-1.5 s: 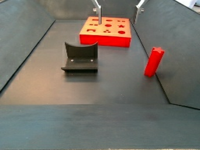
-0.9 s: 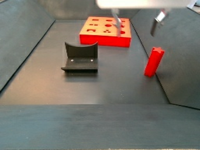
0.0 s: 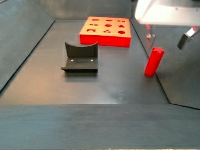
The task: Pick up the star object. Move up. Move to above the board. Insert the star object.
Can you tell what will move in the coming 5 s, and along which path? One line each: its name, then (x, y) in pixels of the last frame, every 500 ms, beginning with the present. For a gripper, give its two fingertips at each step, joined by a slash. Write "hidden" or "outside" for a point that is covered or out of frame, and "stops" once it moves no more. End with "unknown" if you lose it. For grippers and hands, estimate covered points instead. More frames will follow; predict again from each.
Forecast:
red star peg: (154, 62) (155, 61) (156, 61) (157, 61) (157, 61) (159, 56) (163, 43) (169, 22) (159, 12) (148, 2) hidden
gripper: (151, 48)/(178, 48) (148, 57)/(173, 57) (148, 61)/(171, 61) (153, 60)/(163, 60) (153, 60)/(163, 60) (154, 55)/(165, 55) (158, 40)/(170, 41) (163, 20)/(176, 21) outside outside outside

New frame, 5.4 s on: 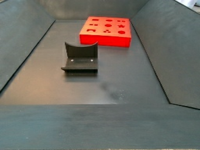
red star peg: hidden hidden (125, 0) (125, 3) (124, 7) (124, 10) (123, 14) (122, 15) (123, 16) stops
gripper: outside outside outside outside (121, 1)/(128, 3) (120, 7)/(128, 9) (120, 10)/(127, 12) (119, 11)/(126, 13) (119, 12)/(125, 14) (122, 14)/(128, 16) (121, 15)/(128, 17)

